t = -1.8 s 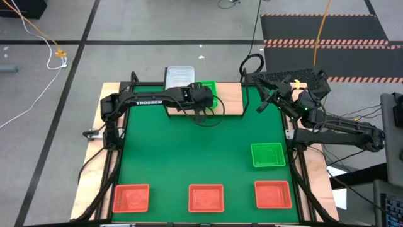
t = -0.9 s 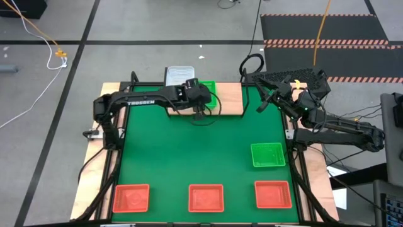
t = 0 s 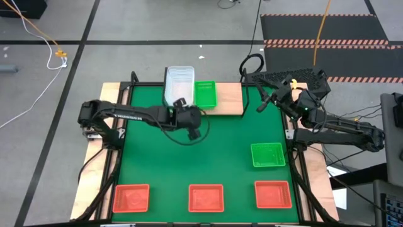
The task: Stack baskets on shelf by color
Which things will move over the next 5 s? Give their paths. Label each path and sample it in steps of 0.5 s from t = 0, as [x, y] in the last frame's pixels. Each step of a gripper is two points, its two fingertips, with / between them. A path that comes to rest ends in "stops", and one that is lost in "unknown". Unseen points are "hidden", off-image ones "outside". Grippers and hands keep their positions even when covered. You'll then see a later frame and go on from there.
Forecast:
green basket: [268, 154] [268, 154] [268, 154] [268, 154] [268, 154] [268, 154] [267, 150] [253, 145] [227, 125] [206, 92] [205, 93]
robot's left gripper: [195, 113]/[199, 121] [221, 132]/[221, 141] [246, 138]/[244, 147] [254, 146]/[249, 152] [254, 152]/[249, 158] [253, 151]/[250, 155] [252, 150]/[252, 150] [240, 148]/[240, 148] [215, 128]/[215, 128] [202, 95]/[202, 95] [202, 98]/[202, 98]

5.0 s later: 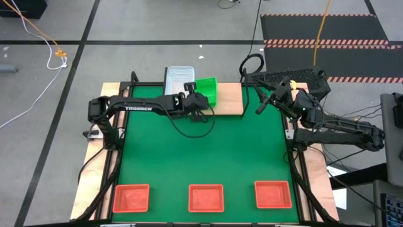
red basket: [131, 198] [131, 198] [131, 198] [131, 198] [131, 198] [136, 186] [140, 174] [146, 163] [152, 156] [157, 150] [183, 123]
robot's left gripper: [202, 98]/[202, 98] [202, 97]/[203, 102] [207, 105]/[208, 111] [178, 122]/[180, 127] [158, 174]/[159, 178] [138, 189]/[140, 192] [136, 179]/[138, 183] [160, 151]/[162, 155] [170, 151]/[174, 153] [168, 158]/[171, 161] [175, 164]/[175, 164]

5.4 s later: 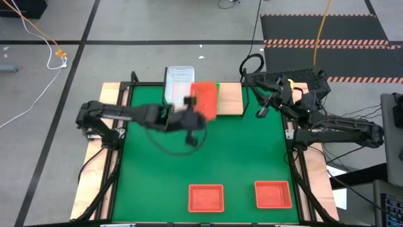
red basket: [203, 101] [214, 96] [225, 92] [230, 92] stops
robot's left gripper: [206, 118]/[206, 118] [236, 96]/[236, 96] [234, 102]/[234, 102] [232, 104]/[232, 105] [232, 102]/[232, 106] [233, 102]/[233, 107] [225, 101]/[226, 105] [227, 104]/[227, 108] [226, 102]/[226, 106] [212, 99]/[213, 103] [207, 101]/[207, 105]

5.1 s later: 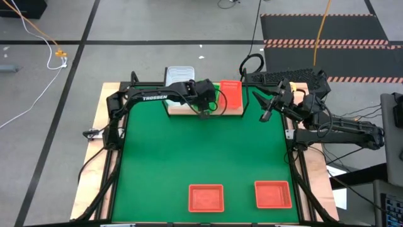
robot's left gripper: [208, 101]/[209, 105] [212, 101]/[213, 105] [210, 104]/[210, 108] [216, 98]/[217, 102] [207, 104]/[207, 108] [207, 99]/[208, 103] [205, 105]/[206, 110] [188, 152]/[184, 155] [195, 179]/[190, 181] [195, 184]/[191, 185] [197, 185]/[196, 186]

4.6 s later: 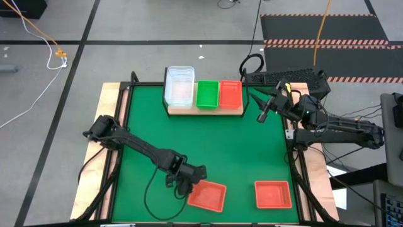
red basket: [207, 195] [205, 194] [210, 192] [210, 192] [210, 192] [208, 182] [204, 165] [201, 151] stops
robot's left gripper: [196, 183]/[191, 184] [197, 183]/[197, 183] [211, 162]/[210, 163] [203, 158]/[203, 160] [204, 170]/[205, 177] [206, 174]/[206, 176] [206, 140]/[206, 140] [206, 140]/[206, 149] [205, 161]/[203, 170] [204, 163]/[204, 165] [204, 162]/[204, 165]

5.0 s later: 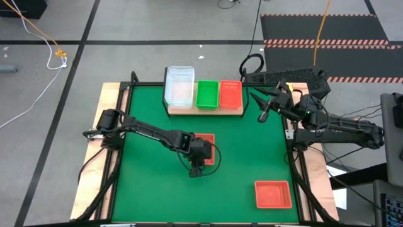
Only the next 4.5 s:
red basket: [203, 149] [203, 149] [210, 149] [229, 92] [232, 80] [230, 85] [229, 89] [230, 90] stops
robot's left gripper: [204, 162]/[204, 165] [203, 163]/[203, 168] [207, 161]/[207, 162] [229, 109]/[229, 109] [235, 89]/[235, 89] [231, 98]/[231, 99] [231, 100]/[231, 101] [230, 97]/[231, 103] [241, 111]/[240, 121] [247, 147]/[245, 152]
robot's right gripper: [252, 92]/[254, 87] [252, 91]/[255, 86] [252, 91]/[255, 86] [253, 91]/[256, 86] [253, 90]/[256, 86] [253, 89]/[256, 85] [253, 89]/[257, 85] [253, 89]/[256, 85] [252, 91]/[255, 86] [246, 106]/[247, 101]

